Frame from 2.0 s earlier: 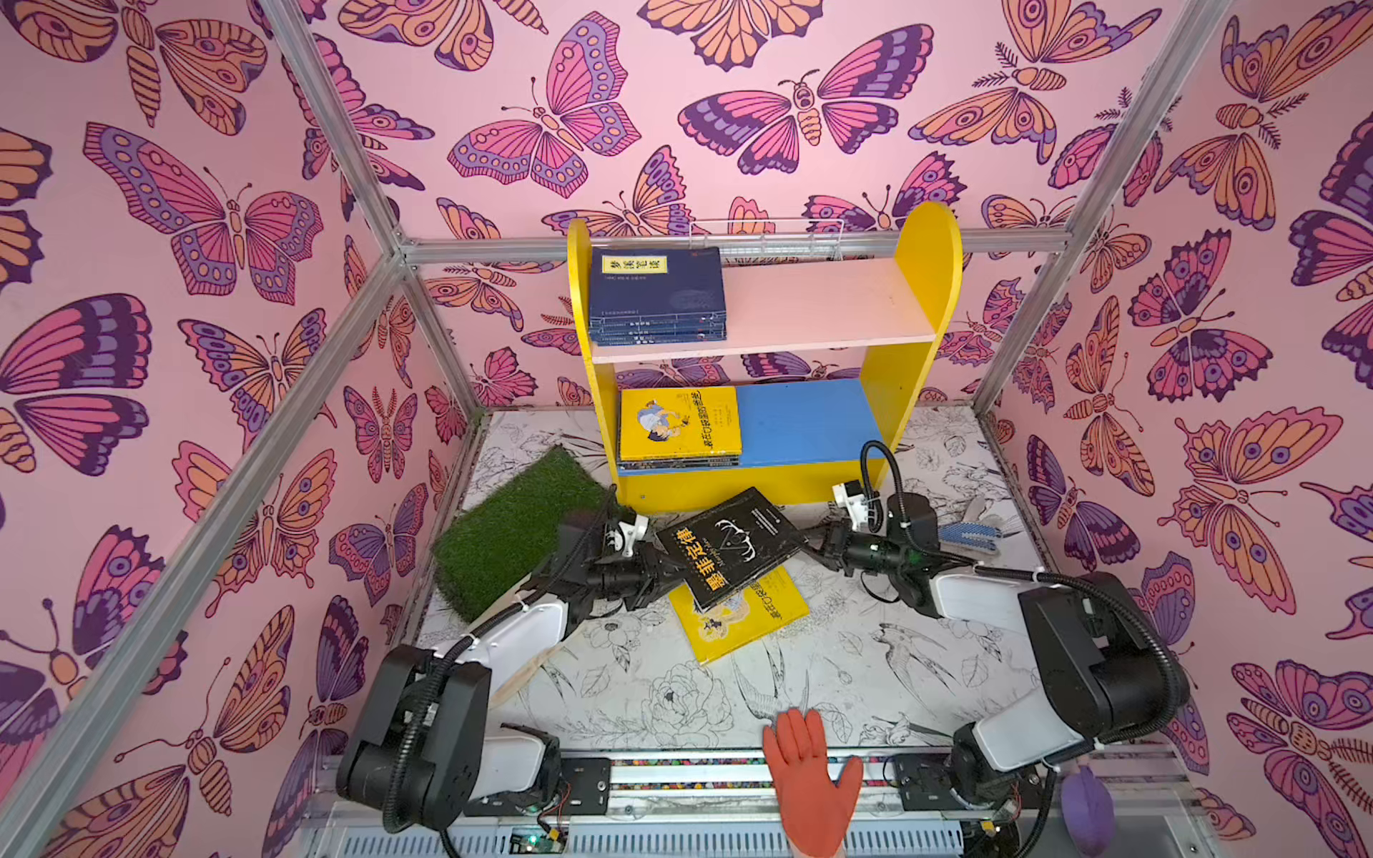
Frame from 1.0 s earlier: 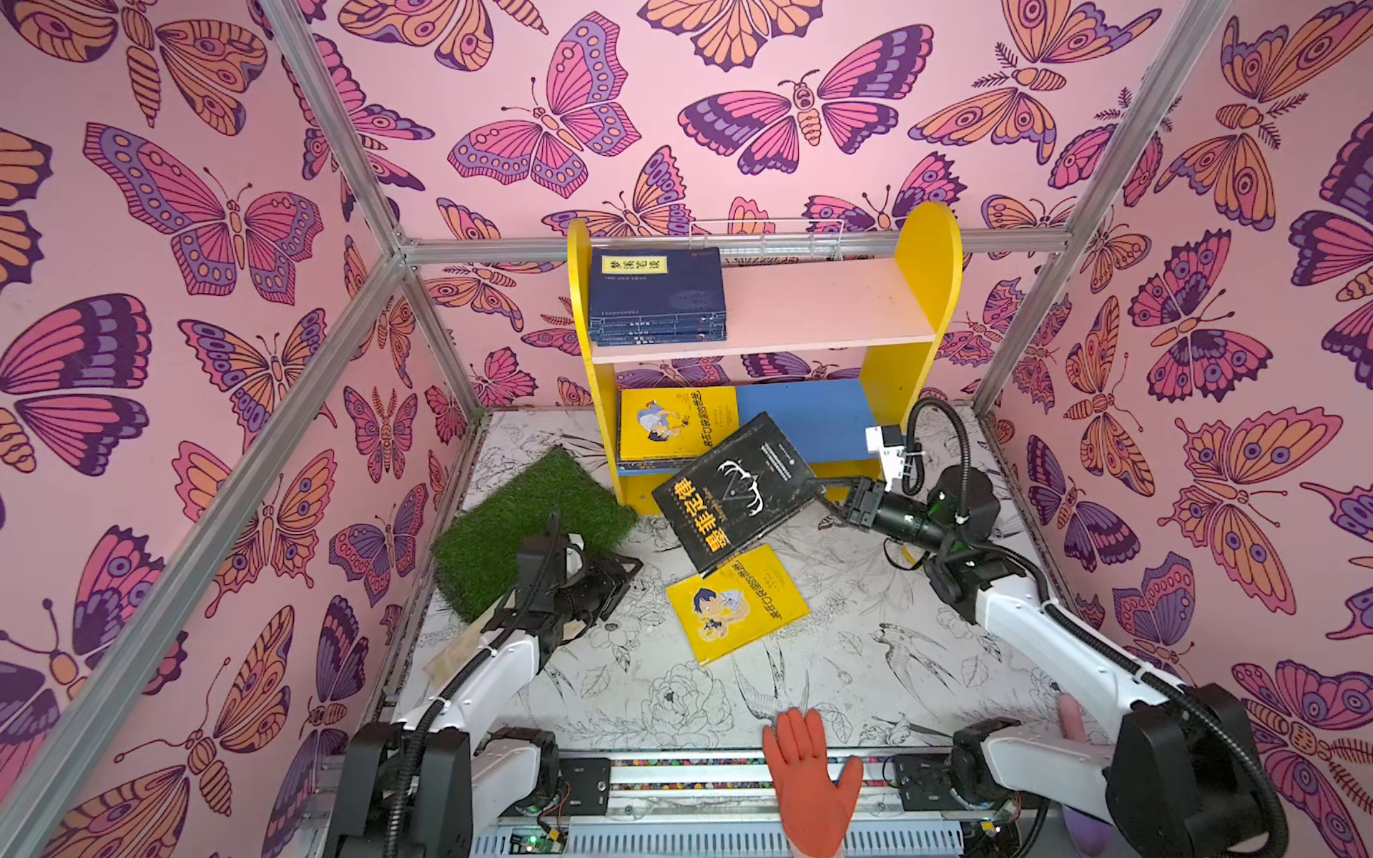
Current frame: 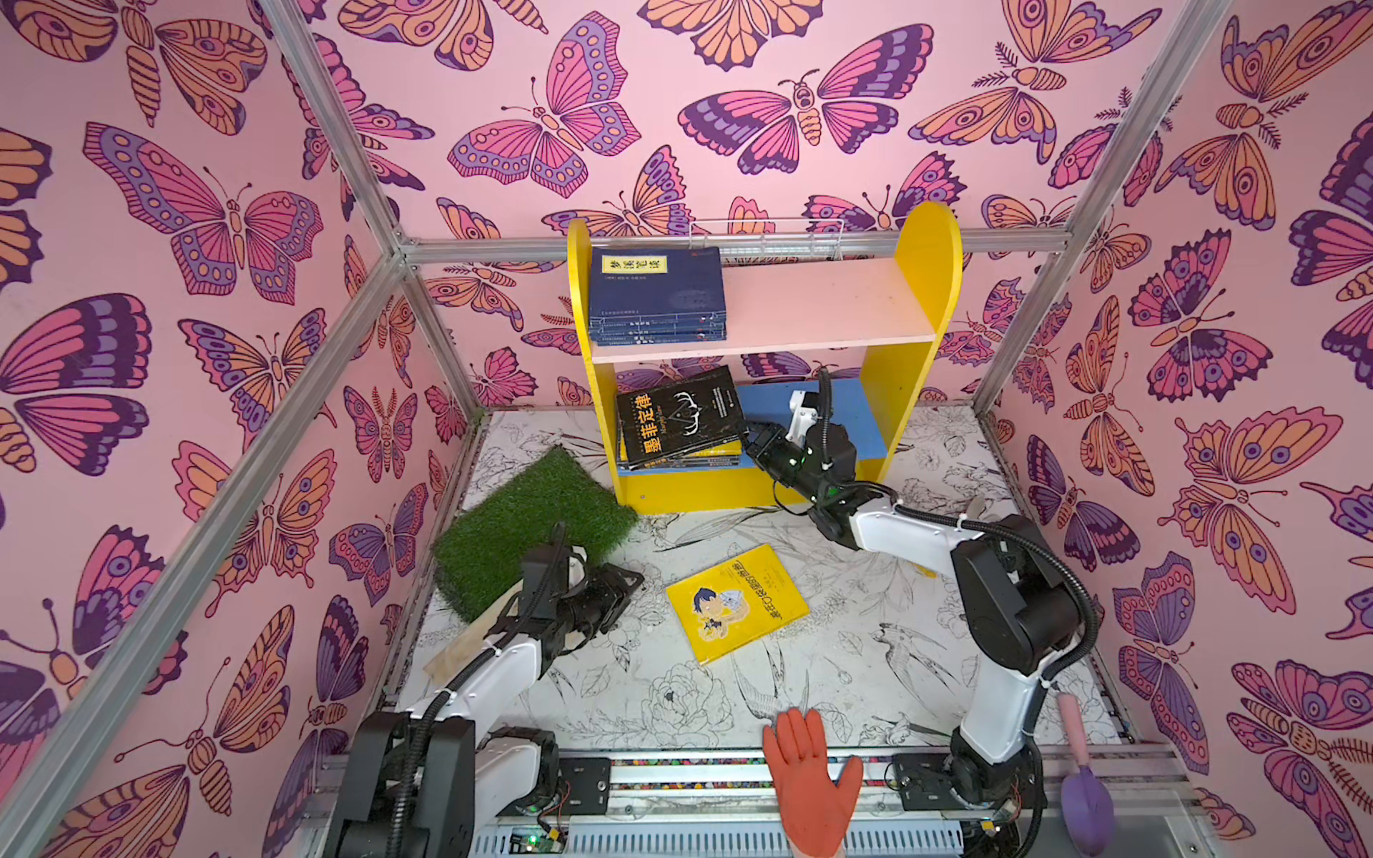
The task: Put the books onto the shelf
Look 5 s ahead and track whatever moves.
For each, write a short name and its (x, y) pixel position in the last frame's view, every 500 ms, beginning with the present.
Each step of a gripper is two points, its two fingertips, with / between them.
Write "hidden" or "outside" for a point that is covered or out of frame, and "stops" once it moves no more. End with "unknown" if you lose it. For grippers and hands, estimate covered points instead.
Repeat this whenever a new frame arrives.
yellow cartoon book: (736, 601) (736, 601) (736, 601) (736, 601) (736, 601) (736, 601) (734, 601) (725, 592) (723, 574) (730, 539) (736, 520)
robot's left gripper: (628, 600)/(642, 578) (629, 599)/(642, 578) (629, 600)/(642, 578) (628, 600)/(642, 578) (625, 598)/(641, 577) (646, 593)/(667, 576) (670, 627)/(693, 617) (674, 624)/(692, 616) (660, 612)/(680, 597) (666, 595)/(683, 570) (691, 565)/(695, 557)
robot's right gripper: (737, 423)/(739, 425) (732, 422)/(734, 426) (720, 423)/(725, 429) (709, 427)/(729, 437) (744, 423)/(776, 428) (784, 570)/(812, 573) (772, 591)/(797, 593) (764, 568)/(776, 569) (763, 564)/(766, 564) (788, 522)/(789, 524) (787, 517)/(788, 518)

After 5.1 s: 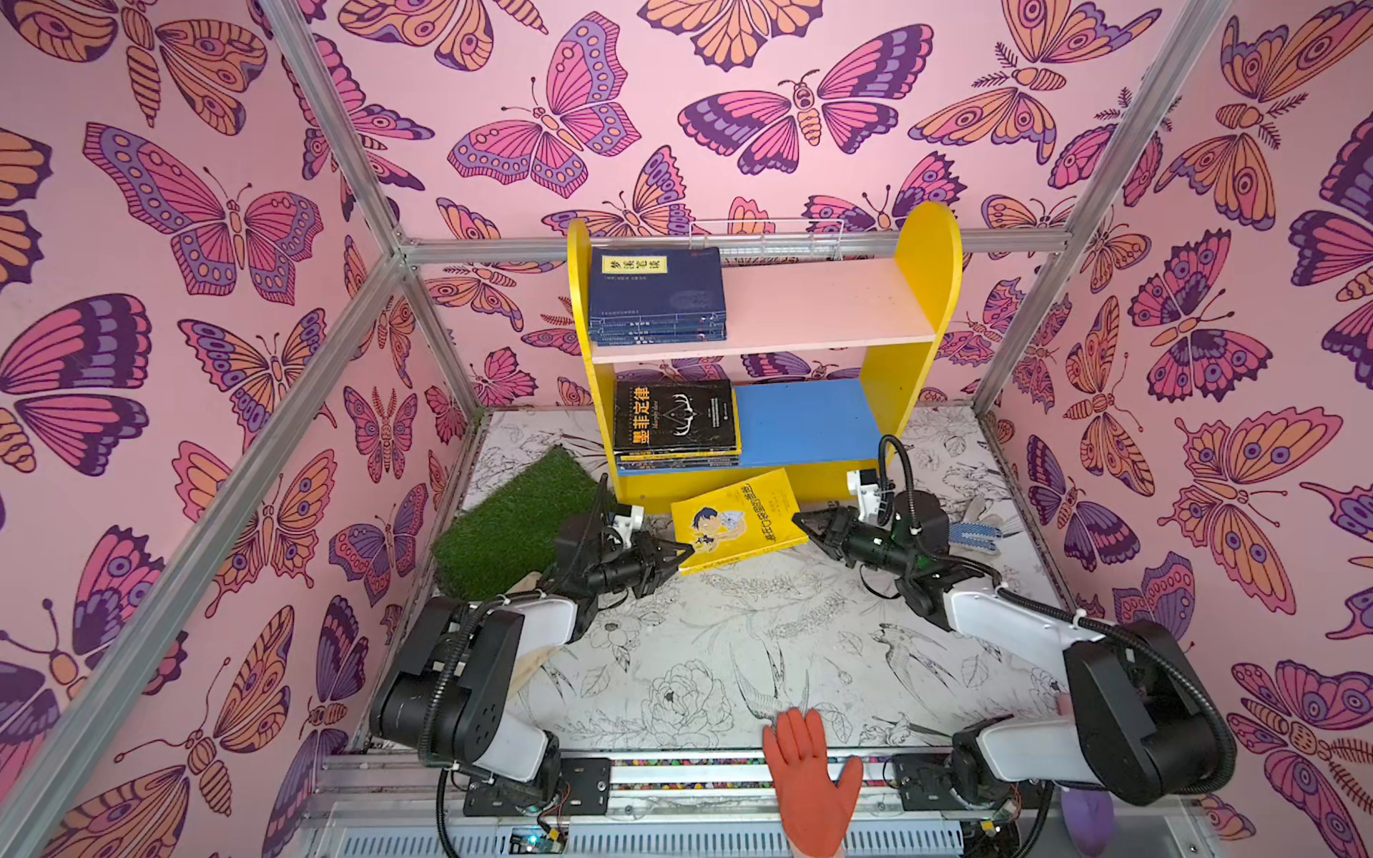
yellow cartoon book: (738, 519) (735, 525) (732, 526) (732, 531) (739, 515) (726, 435) (685, 405) (674, 404) stops
robot's left gripper: (692, 555)/(694, 552) (691, 562)/(692, 558) (689, 553)/(690, 550) (681, 560)/(683, 558) (640, 560)/(651, 545) (625, 598)/(637, 578) (625, 597)/(637, 578) (624, 597)/(635, 577) (624, 597)/(635, 578) (624, 599)/(635, 579) (598, 584)/(613, 565)
robot's right gripper: (793, 519)/(796, 522) (811, 526)/(824, 540) (791, 535)/(797, 550) (788, 537)/(789, 540) (797, 524)/(797, 526) (792, 430)/(793, 432) (726, 411)/(727, 413) (723, 409)/(725, 411) (704, 415)/(718, 424) (716, 416)/(739, 421) (785, 441)/(812, 443)

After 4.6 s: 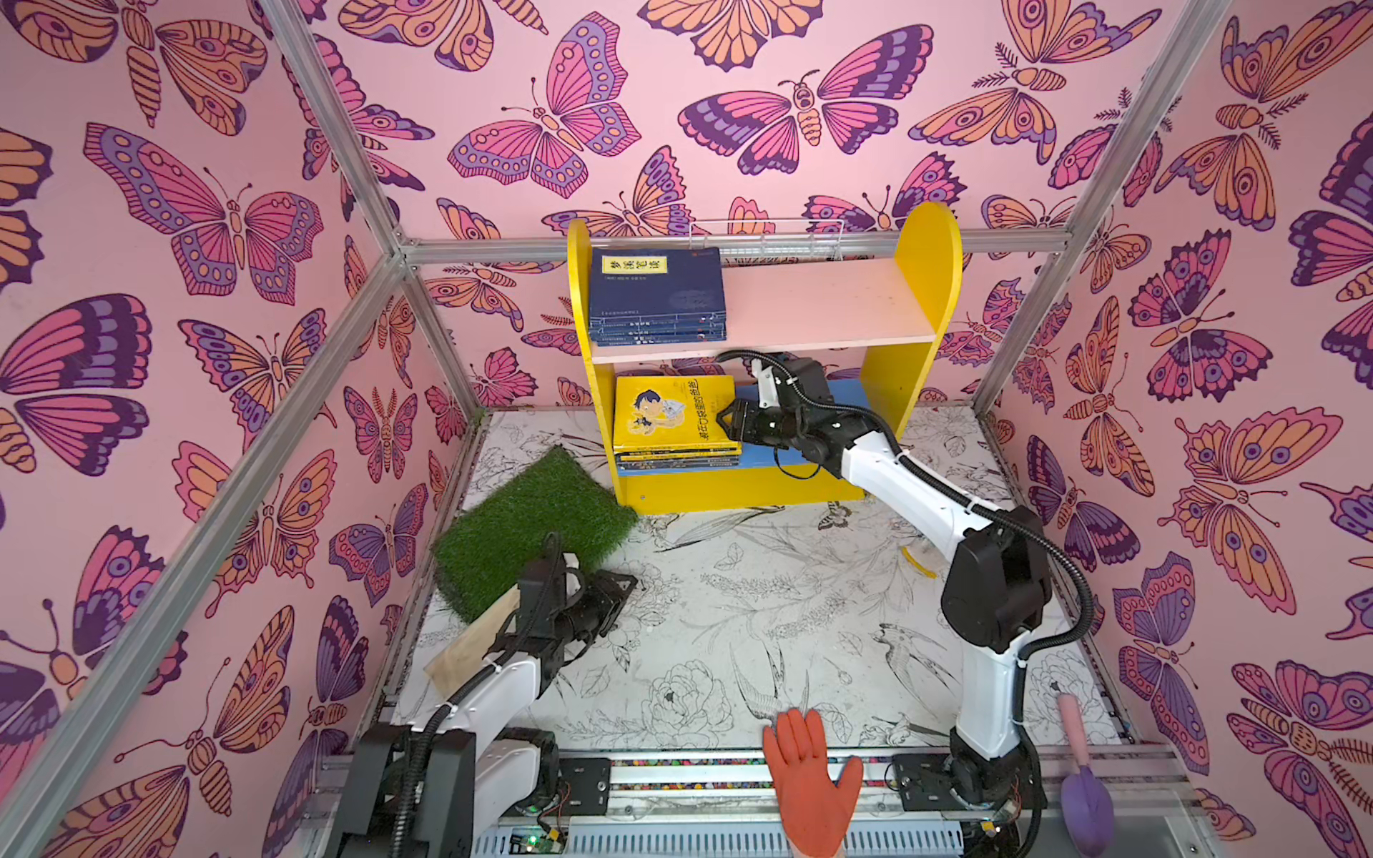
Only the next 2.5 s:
robot's left gripper: (623, 600)/(635, 580) (586, 578)/(603, 558) (492, 578)/(543, 546) (507, 558)/(559, 541) (529, 539)/(581, 533) (529, 530)/(580, 523)
robot's right gripper: (719, 417)/(742, 420) (817, 448)/(845, 451) (911, 537)/(957, 544) (914, 525)/(971, 534) (907, 521)/(961, 530) (905, 522)/(959, 531)

